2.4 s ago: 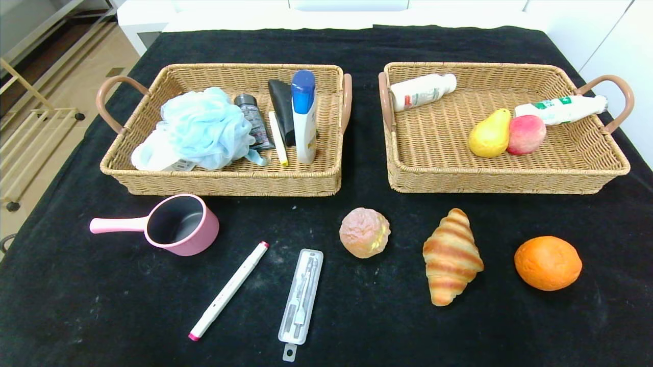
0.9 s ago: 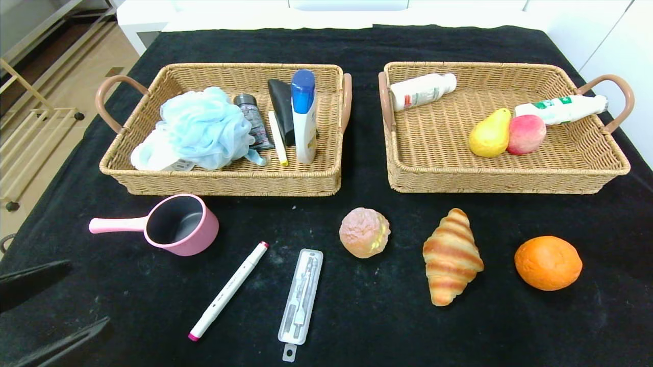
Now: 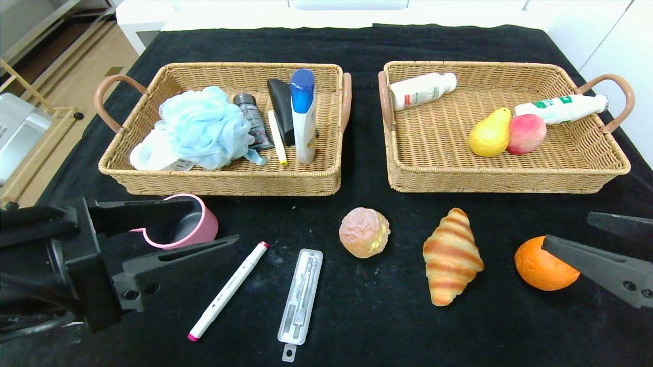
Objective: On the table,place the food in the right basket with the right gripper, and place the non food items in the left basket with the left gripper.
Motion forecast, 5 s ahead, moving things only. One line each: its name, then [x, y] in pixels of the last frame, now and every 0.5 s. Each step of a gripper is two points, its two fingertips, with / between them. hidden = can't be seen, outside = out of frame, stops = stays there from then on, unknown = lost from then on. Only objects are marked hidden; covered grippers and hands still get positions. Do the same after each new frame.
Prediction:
left gripper: [191, 205]/[239, 240] [189, 209]/[236, 240] [183, 204]/[231, 238] [179, 203]/[227, 238] [175, 202]/[223, 239] [171, 200]/[219, 240] stops
right gripper: [544, 242]/[589, 217] [542, 235]/[589, 212] [551, 227]/[616, 219] [536, 236]/[601, 227] [522, 245]/[586, 235] [508, 253]/[572, 243] [503, 258]/[570, 248] [500, 259]/[569, 250] [504, 261]/[568, 254] [505, 263]/[567, 256] [506, 266]/[568, 259]

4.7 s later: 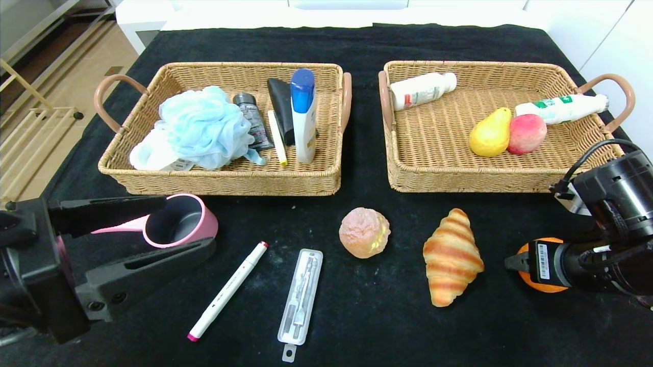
orange: [547, 265] [549, 270] [551, 250] [550, 218] [522, 170] [482, 135] [459, 111] [454, 111] [429, 123] [415, 130] [417, 133]
right gripper: [505, 263]/[567, 256] [507, 268]/[569, 260] [507, 250]/[570, 243] [504, 219]/[570, 213] [478, 174]/[542, 166] [445, 135]/[502, 130] [424, 112]/[479, 107] [419, 113]/[476, 109] [416, 116]/[477, 110] [423, 126]/[486, 120] [436, 143]/[500, 137]

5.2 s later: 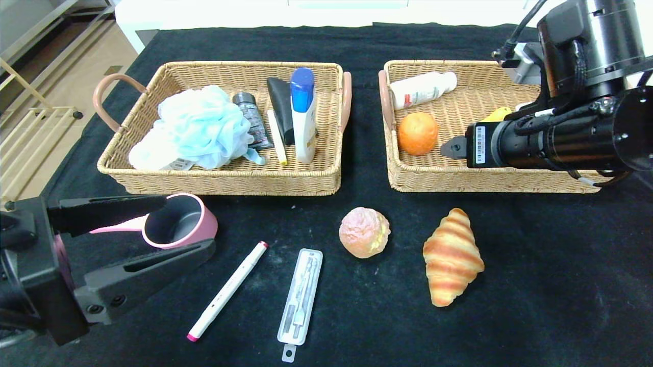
right gripper: [441, 150]/[505, 144] [438, 183]/[504, 176] [429, 215]/[495, 208] [423, 233]/[489, 228] [420, 241]/[487, 237] [418, 247]/[485, 244] [416, 253]/[483, 250] [415, 258]/[482, 255] [422, 259]/[473, 257] stops

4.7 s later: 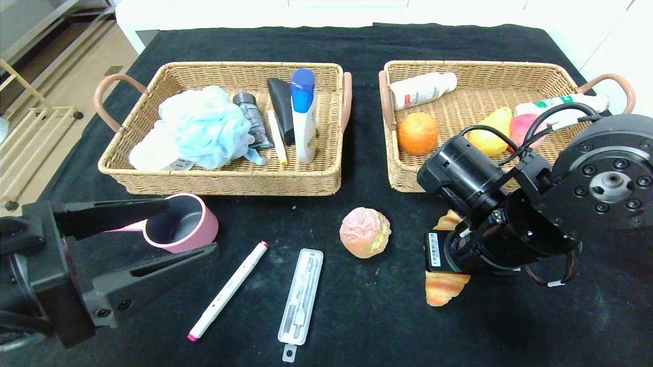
croissant: [448, 258] [450, 258] [468, 235] [477, 183] [482, 133] [478, 104] [476, 93] [477, 97] [477, 101] [465, 124] [455, 143]
right gripper: [425, 259]/[470, 258] [428, 259]/[473, 258] [443, 240]/[491, 238] [451, 190]/[500, 186] [456, 142]/[503, 139] [453, 115]/[499, 112] [452, 104]/[496, 102] [454, 108]/[497, 106] [447, 110]/[502, 107] [443, 110]/[505, 107] [438, 114]/[503, 111]

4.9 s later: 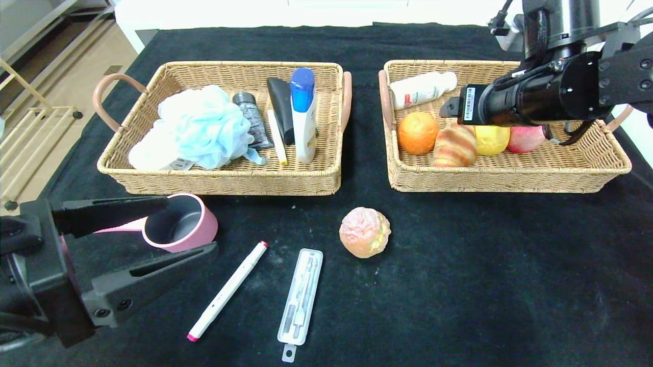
left gripper: [169, 202]/[217, 247] [165, 199]/[213, 244] [157, 195]/[206, 240] [149, 190]/[199, 236] [143, 188]/[194, 234] [138, 186]/[190, 232] [138, 187]/[190, 234] stops
right gripper: [441, 110]/[506, 107] [429, 126]/[495, 122] [396, 158]/[467, 155] [355, 197]/[430, 195] [337, 215]/[408, 215] [324, 227]/[395, 227] [324, 233]/[394, 233] [326, 239]/[391, 238] [337, 239]/[385, 238] stops

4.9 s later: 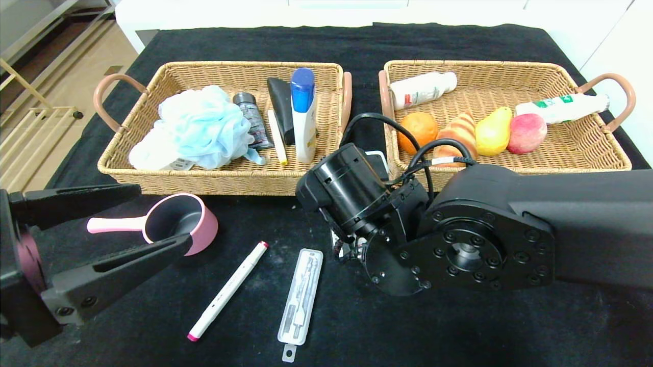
round cream puff bun: hidden hidden hidden [418, 203] [443, 160] [451, 117] [458, 102] stops
left gripper: [141, 189]/[192, 238] [142, 189]/[193, 238] [142, 189]/[193, 238] [143, 190]/[194, 239] [148, 199]/[198, 247] [150, 205]/[200, 254] [143, 189]/[194, 239] stops
right gripper: [339, 241]/[385, 240] [356, 231]/[402, 230] [372, 221]/[420, 221] [396, 203]/[444, 202] [422, 158]/[469, 158] [430, 115]/[474, 115] [438, 103]/[480, 103] [440, 103]/[482, 103] [437, 104]/[484, 104] [431, 103]/[488, 103] [418, 122]/[485, 120]

